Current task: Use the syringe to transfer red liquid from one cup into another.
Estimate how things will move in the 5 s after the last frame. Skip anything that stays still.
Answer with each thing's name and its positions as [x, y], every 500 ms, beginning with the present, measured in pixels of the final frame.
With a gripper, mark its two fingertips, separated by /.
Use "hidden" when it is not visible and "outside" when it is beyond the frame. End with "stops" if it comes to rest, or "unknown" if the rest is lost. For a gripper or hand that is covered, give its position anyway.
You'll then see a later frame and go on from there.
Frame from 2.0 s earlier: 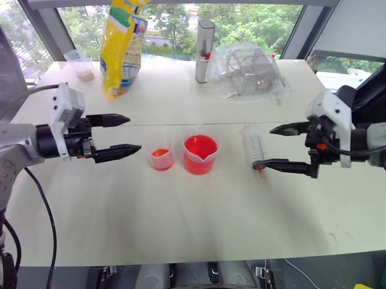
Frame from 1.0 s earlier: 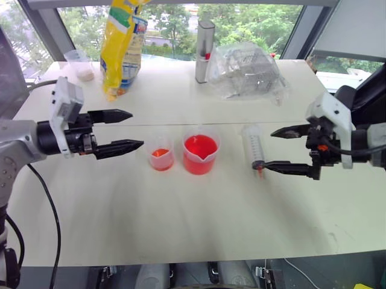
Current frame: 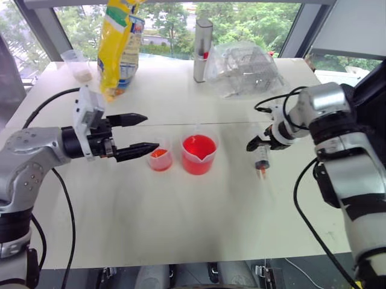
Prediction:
clear plastic syringe: [259, 149] [260, 129] [263, 78] [218, 69] [206, 110] [201, 118] [200, 118] [198, 117] [198, 116] stops
left gripper: [148, 118]/[159, 145] [147, 114]/[159, 141] [145, 102]/[157, 129] [157, 84]/[165, 112] [171, 70]/[179, 100] [183, 70]/[190, 95] [190, 77]/[196, 93] [197, 84]/[202, 90] [197, 80]/[202, 87] [196, 79]/[202, 85] [196, 77]/[201, 84]
right gripper: [248, 144]/[247, 150] [252, 124]/[250, 131] [256, 77]/[249, 84] [216, 66]/[200, 78] [205, 106]/[192, 116] [201, 115]/[188, 125] stops

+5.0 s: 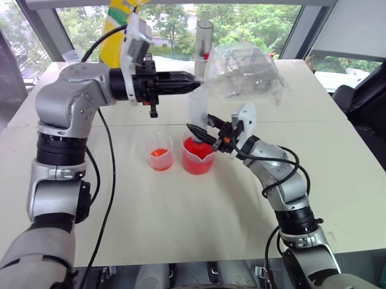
clear plastic syringe: [198, 114] [189, 97] [181, 75] [159, 97] [148, 110] [148, 110] [147, 112] [147, 115] [145, 112] [144, 105] [145, 110]
left gripper: [196, 77]/[201, 84] [165, 72]/[174, 89] [125, 66]/[140, 87] [108, 50]/[123, 73] [118, 50]/[132, 74] [135, 67]/[146, 83] [138, 76]/[144, 81] [137, 81]/[143, 87] [138, 81]/[146, 93] [140, 78]/[151, 102] [110, 63]/[125, 86]
right gripper: [198, 114]/[186, 124] [190, 98]/[177, 111] [181, 78]/[167, 94] [159, 97]/[147, 112] [148, 109]/[137, 122] [148, 110]/[136, 124] [147, 111]/[136, 125] [146, 110]/[134, 124] [143, 106]/[131, 120] [141, 99]/[128, 112] [144, 104]/[131, 118]

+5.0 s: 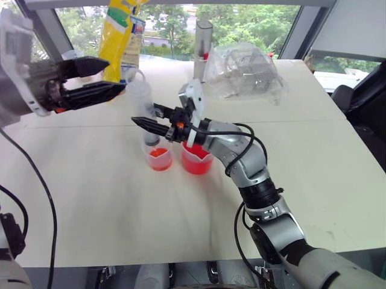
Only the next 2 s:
clear plastic syringe: [145, 110] [183, 52] [256, 121] [250, 150] [245, 154]
left gripper: [110, 63]/[125, 86] [122, 108]/[133, 133] [145, 135]/[148, 166] [149, 126]/[152, 158] [150, 123]/[154, 154]
right gripper: [144, 104]/[131, 118] [183, 48]/[168, 59] [250, 119]/[245, 125] [245, 141]/[241, 146] [243, 143]/[239, 149]

